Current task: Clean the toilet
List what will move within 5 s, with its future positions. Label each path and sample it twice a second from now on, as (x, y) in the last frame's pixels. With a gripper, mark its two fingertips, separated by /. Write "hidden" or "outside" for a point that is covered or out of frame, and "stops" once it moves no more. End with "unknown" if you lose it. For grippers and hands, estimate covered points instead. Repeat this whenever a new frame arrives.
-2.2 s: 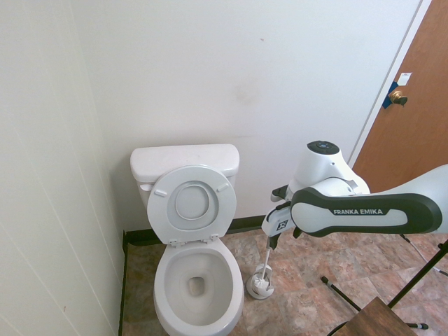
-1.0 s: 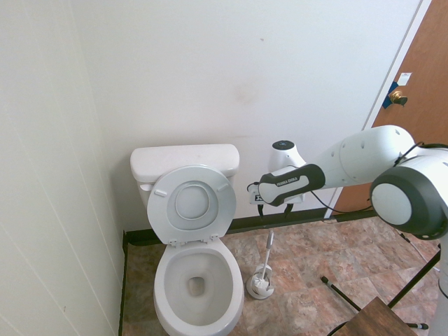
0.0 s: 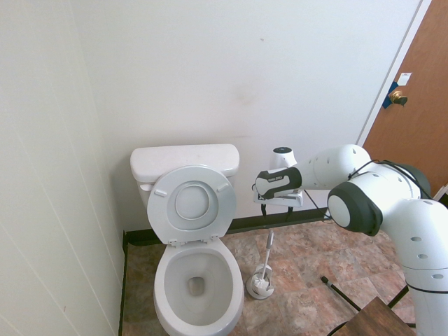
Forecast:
robot gripper: (265, 219)/(287, 220) (263, 228)/(282, 232) (263, 232)/(281, 237) (262, 237)/(280, 243) (261, 241)/(279, 246) (261, 242)/(277, 246) (262, 243)/(275, 246) (266, 243)/(272, 245) (267, 243)/(271, 245) (270, 246)/(274, 248) (276, 249)/(281, 251)

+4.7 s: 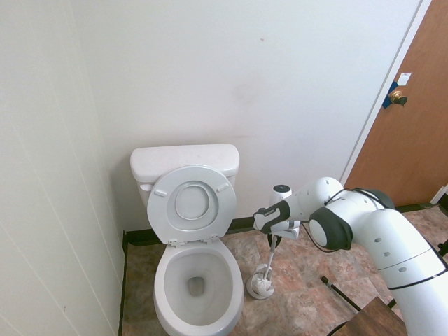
white toilet brush: (267, 268) (273, 269) (275, 255) (276, 239) (274, 226) (259, 220) (233, 228) (210, 249) (204, 253) (196, 259) (190, 261)
robot gripper: (271, 248)/(275, 249) (279, 250)/(284, 251) (280, 233)/(285, 235) (281, 216)/(287, 217) (280, 201)/(286, 202) (266, 196)/(272, 197) (240, 206)/(246, 207) (212, 229)/(219, 230) (204, 235)/(210, 237) (194, 245)/(200, 246) (187, 249)/(193, 251)

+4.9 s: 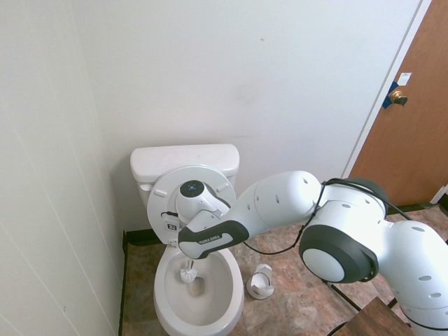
white toilet brush: (190, 260) (185, 265) (182, 271) (189, 279) (199, 284) (216, 267) (205, 261) (194, 260) (186, 262) (190, 256) (210, 238)
robot gripper: (188, 249)/(194, 250) (182, 254)/(187, 255) (176, 262)/(182, 263) (187, 268)/(192, 269) (199, 271)/(205, 272) (219, 251)/(225, 253) (208, 245)/(213, 247) (195, 243)/(201, 245) (184, 247)/(190, 249) (188, 240)/(194, 241) (210, 219)/(216, 221)

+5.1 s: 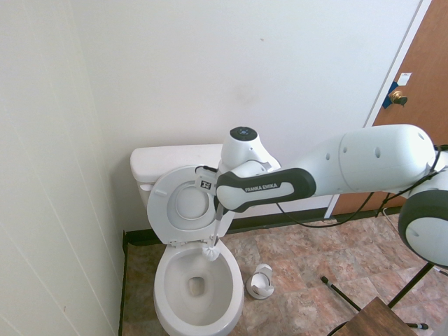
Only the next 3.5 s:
white toilet brush: (216, 232) (250, 215) (267, 217) (269, 219) (273, 232) (275, 246) (274, 254) (271, 260)
robot gripper: (217, 213)/(223, 215) (251, 198)/(257, 200) (269, 200)/(275, 202) (270, 203)/(277, 204) (274, 216)/(281, 218) (276, 229)/(282, 230) (274, 235)/(280, 237) (271, 240)/(277, 241)

